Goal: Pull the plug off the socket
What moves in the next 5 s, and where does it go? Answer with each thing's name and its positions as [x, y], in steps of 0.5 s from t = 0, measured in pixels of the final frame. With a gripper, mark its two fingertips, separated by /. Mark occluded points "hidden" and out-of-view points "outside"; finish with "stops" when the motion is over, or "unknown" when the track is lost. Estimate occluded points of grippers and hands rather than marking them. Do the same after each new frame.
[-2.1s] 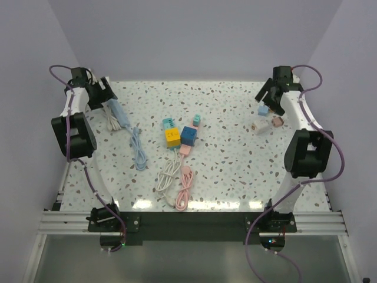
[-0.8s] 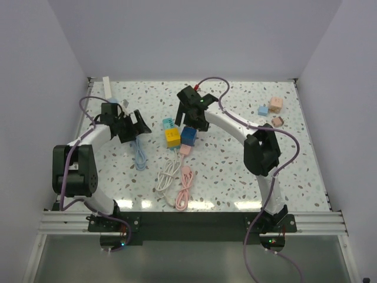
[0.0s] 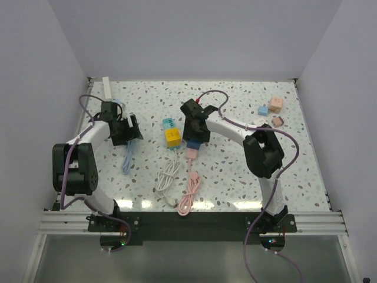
dark blue cube adapter: [194, 140] [208, 145] [209, 145] [213, 151] [211, 150] [213, 149] [221, 145] [231, 143] [246, 127] [256, 106] [260, 107]
pink power strip: [194, 141] [208, 147] [208, 147] [208, 151] [204, 150] [205, 144] [212, 140] [212, 139] [201, 141] stops
small teal plug: hidden hidden hidden [206, 132] [206, 128] [212, 125] [221, 121] [221, 121] [210, 123] [212, 123] [213, 126]
robot's left gripper: [127, 143]/[142, 138] [135, 134]/[150, 128] [150, 137]/[164, 132] [178, 140]/[192, 138] [192, 140]/[207, 139] [205, 137]/[209, 136] [212, 132]/[217, 132] [215, 131]/[220, 131] [203, 134]/[208, 134] [205, 134]/[210, 134] [204, 136]/[209, 136]
robot's right gripper: [188, 141]/[201, 142] [200, 147]/[213, 146] [201, 148]/[213, 145] [206, 153]/[218, 152] [204, 150]/[214, 150] [205, 150]/[215, 150] [214, 146]/[224, 147] [223, 145]/[234, 145] [242, 128]/[255, 131] [250, 101]/[262, 106] [254, 104]/[265, 109]

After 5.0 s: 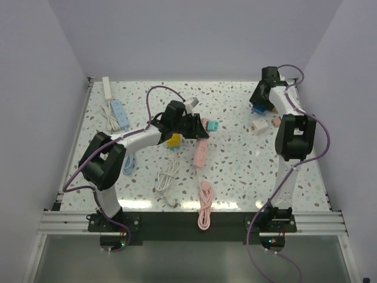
dark blue cube adapter: [261, 106] [245, 119] [244, 119] [244, 119] [244, 119] hidden [244, 119] stops
pink power strip: [202, 142] [201, 147] [203, 147] [203, 147] [204, 147] [211, 145] [207, 141] [209, 131] [169, 110] [129, 109] [124, 116]
small teal plug: [213, 126] [212, 130] [214, 131] [214, 131] [215, 131] [225, 131] [235, 129] [263, 126] [275, 121] [267, 118] [260, 114]
robot's left gripper: [204, 136]/[208, 136] [203, 141]/[208, 141] [205, 141]/[210, 141] [206, 141]/[210, 141] [205, 141]/[210, 141] [214, 138]/[218, 138] [210, 135]/[214, 135] [211, 129]/[215, 128] [165, 101]/[169, 99] [125, 105]/[129, 102] [120, 111]/[125, 108]
robot's right gripper: [254, 104]/[265, 109] [255, 91]/[271, 99] [216, 123]/[229, 127] [211, 129]/[216, 130] [211, 129]/[216, 131] [224, 129]/[228, 130] [233, 127]/[237, 129] [261, 125]/[265, 128] [275, 118]/[279, 122] [267, 115]/[271, 118] [259, 106]/[273, 116]

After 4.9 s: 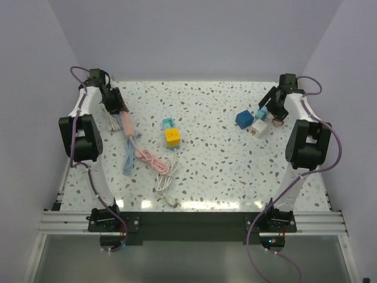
yellow cube adapter: [173, 137] [173, 137] [173, 137] [173, 138] [190, 140] [195, 141] [195, 141] [202, 138] [221, 132] [248, 125] [271, 113]
teal power strip: [171, 133] [171, 133] [171, 133] [172, 134] [184, 137] [186, 137] [186, 137] [185, 137] [178, 139] [177, 136] [178, 134]
robot's left gripper: [122, 113]/[127, 110] [114, 116]/[124, 112] [114, 119]/[130, 112] [128, 125]/[144, 118] [154, 132]/[167, 126] [173, 133]/[186, 125] [184, 130]/[194, 123] [189, 127]/[193, 124] [175, 133]/[180, 131] [180, 124]/[184, 122] [180, 123]/[184, 122]
robot's right gripper: [261, 109]/[273, 118] [205, 113]/[221, 114] [167, 137]/[184, 129] [167, 138]/[178, 133] [189, 139]/[200, 138] [188, 143]/[199, 142] [188, 142]/[199, 141] [191, 140]/[202, 139] [211, 131]/[222, 130] [250, 121]/[263, 125] [271, 106]/[281, 113]

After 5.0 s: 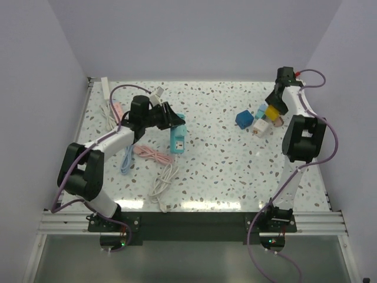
yellow cube adapter: [272, 112] [270, 113] hidden [279, 120] [279, 120] hidden hidden [279, 120] stops
teal power strip: [178, 134] [184, 135] [190, 146] [195, 146] [198, 147] [191, 148] [161, 127] [135, 114] [130, 117] [133, 119] [133, 119]
pale mint plug: [180, 131] [186, 133] [193, 142] [199, 143] [202, 145] [221, 138] [249, 121] [265, 111] [267, 112] [267, 118] [267, 119]
small dusty pink plug: [277, 121] [277, 121] hidden [287, 128] [287, 128] hidden hidden hidden hidden [287, 128] [287, 128]
robot's left gripper: [180, 123]/[185, 122] [186, 125]/[191, 124] [193, 136]/[197, 135] [200, 138]/[205, 136] [201, 136]/[205, 135] [191, 140]/[195, 139] [168, 115]/[173, 113] [130, 109]/[135, 106] [122, 110]/[136, 102] [116, 104]/[131, 96] [131, 117]/[145, 114]
robot's right gripper: [271, 106]/[281, 113] [265, 103]/[279, 114] [220, 118]/[235, 122] [196, 138]/[209, 139] [197, 142]/[201, 143] [218, 132]/[223, 133] [260, 114]/[265, 116] [266, 106]/[271, 109] [259, 104]/[272, 111] [259, 93]/[276, 104] [253, 134]/[271, 141]

